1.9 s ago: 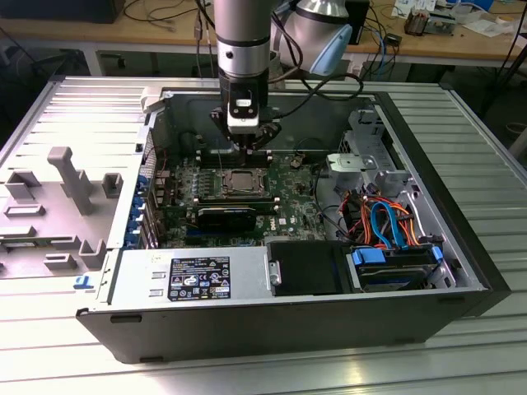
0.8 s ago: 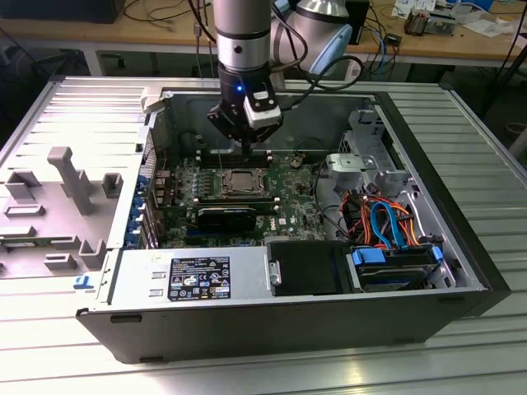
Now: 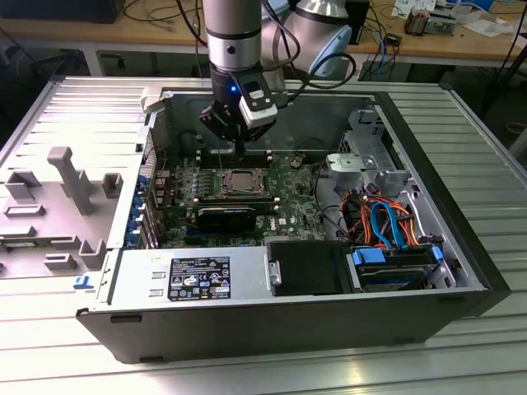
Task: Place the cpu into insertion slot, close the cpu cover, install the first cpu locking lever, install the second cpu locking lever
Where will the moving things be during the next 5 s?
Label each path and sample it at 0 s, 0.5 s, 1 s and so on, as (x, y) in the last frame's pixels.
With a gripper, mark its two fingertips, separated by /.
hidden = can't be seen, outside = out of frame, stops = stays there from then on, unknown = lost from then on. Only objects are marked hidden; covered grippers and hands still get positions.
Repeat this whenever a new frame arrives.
metal cpu locking lever: (220, 160) (220, 160) (220, 160) (220, 160) (220, 160) (222, 161) (225, 161) (228, 162) (229, 163) stops
gripper: (240, 156)/(240, 155) (239, 152)/(239, 151) (237, 152)/(237, 152) (223, 152)/(223, 152) (213, 152)/(213, 152) (212, 149)/(212, 149) (213, 147)/(213, 147) (227, 148)/(227, 148) (236, 152)/(236, 152) (241, 156)/(241, 156) (242, 158)/(241, 158)

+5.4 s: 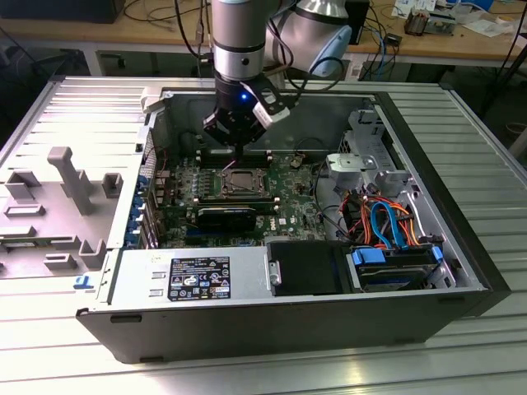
gripper: (237, 158)/(237, 158) (233, 158)/(233, 158) (231, 156)/(231, 156) (231, 156)/(231, 156) (232, 157)/(232, 157) (235, 157)/(234, 157) (237, 158)/(237, 158) (241, 160)/(241, 160) (245, 162)/(244, 162) stops

